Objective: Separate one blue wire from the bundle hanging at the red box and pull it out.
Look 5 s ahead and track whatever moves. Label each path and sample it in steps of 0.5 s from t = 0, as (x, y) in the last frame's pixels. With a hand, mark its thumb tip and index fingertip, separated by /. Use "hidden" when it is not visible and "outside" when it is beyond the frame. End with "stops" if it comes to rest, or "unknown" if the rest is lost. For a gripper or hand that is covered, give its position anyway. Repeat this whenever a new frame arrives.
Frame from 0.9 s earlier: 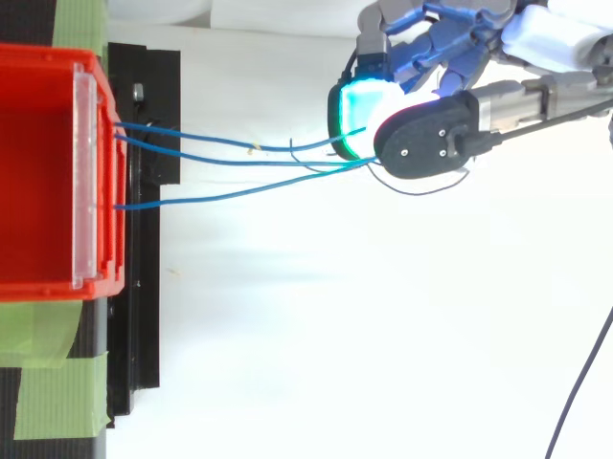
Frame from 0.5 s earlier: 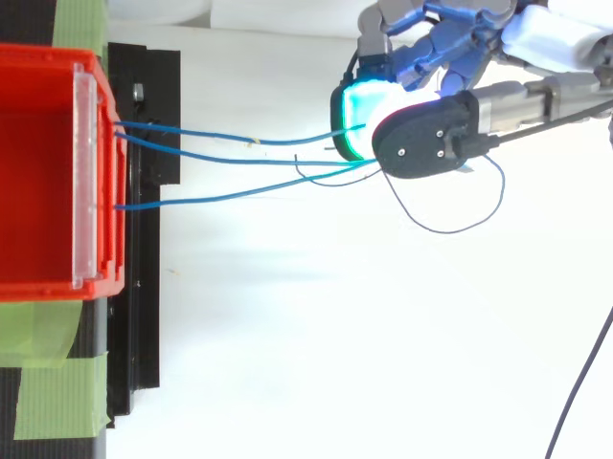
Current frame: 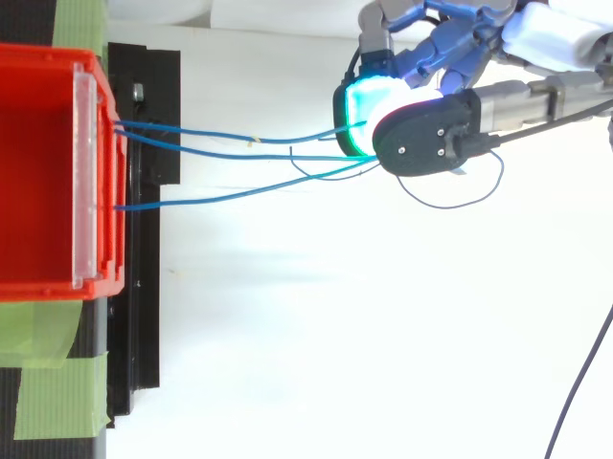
blue wire with yellow tag: (322, 139) (324, 136) (325, 149) (325, 175) (328, 183) (328, 172) (328, 161) (325, 153) (320, 149) (316, 147) (316, 146)
long blue wire: (265, 157) (261, 199) (257, 192) (259, 190) (259, 195) (251, 210) (243, 225) (238, 233) stops
bent blue wire: (256, 190) (220, 194) (202, 213) (197, 224) (190, 262) (190, 264) stops
robot hand: (381, 144)/(366, 142) (382, 140)/(364, 141) (383, 163)/(370, 147) (398, 190)/(391, 165) (411, 204)/(401, 185) (428, 192)/(416, 176) (445, 180)/(431, 166) (455, 171)/(440, 159) stops

